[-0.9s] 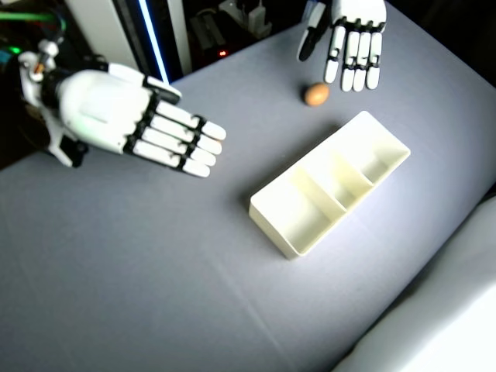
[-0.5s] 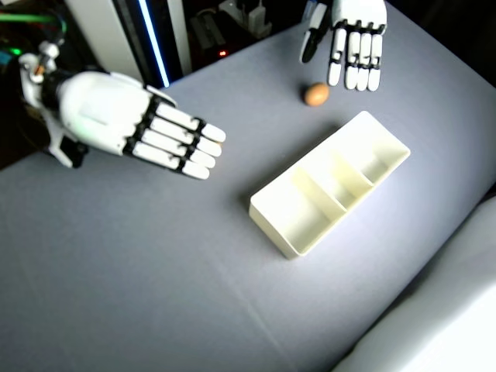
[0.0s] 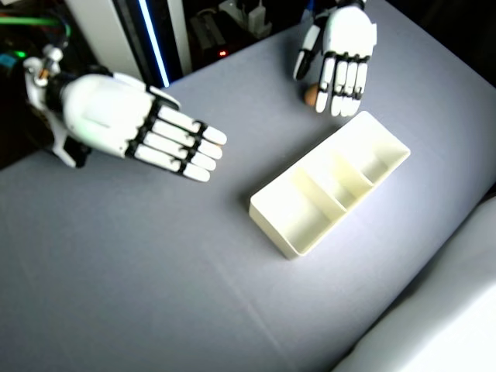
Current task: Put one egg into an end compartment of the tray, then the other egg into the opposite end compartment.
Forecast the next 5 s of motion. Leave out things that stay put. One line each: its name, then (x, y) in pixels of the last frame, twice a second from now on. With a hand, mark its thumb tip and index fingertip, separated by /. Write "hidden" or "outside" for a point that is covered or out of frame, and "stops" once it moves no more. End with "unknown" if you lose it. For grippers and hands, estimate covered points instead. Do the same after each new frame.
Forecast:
brown egg: (316, 95) (316, 95) (338, 77) (384, 112) (360, 136) (350, 146) stops
brown egg: (211, 146) (211, 146) (211, 146) (211, 146) (211, 146) (211, 146) hidden hidden hidden (319, 219) (314, 222)
left robot hand: (179, 109)/(225, 140) (179, 111)/(223, 143) (181, 112)/(224, 143) (181, 113)/(226, 143) (184, 111)/(230, 139) (190, 124)/(235, 143) (204, 142)/(233, 151) (231, 143)/(253, 146) (284, 160)/(307, 160) (306, 156)/(351, 175) (256, 113)/(311, 145)
right robot hand: (298, 77)/(319, 111) (308, 99)/(312, 114) (330, 76)/(335, 96) (373, 109)/(387, 131) (349, 114)/(386, 145) (343, 91)/(386, 116) (345, 67)/(387, 82) (345, 61)/(386, 77) (341, 62)/(379, 81) (339, 61)/(376, 80) (339, 53)/(382, 64)

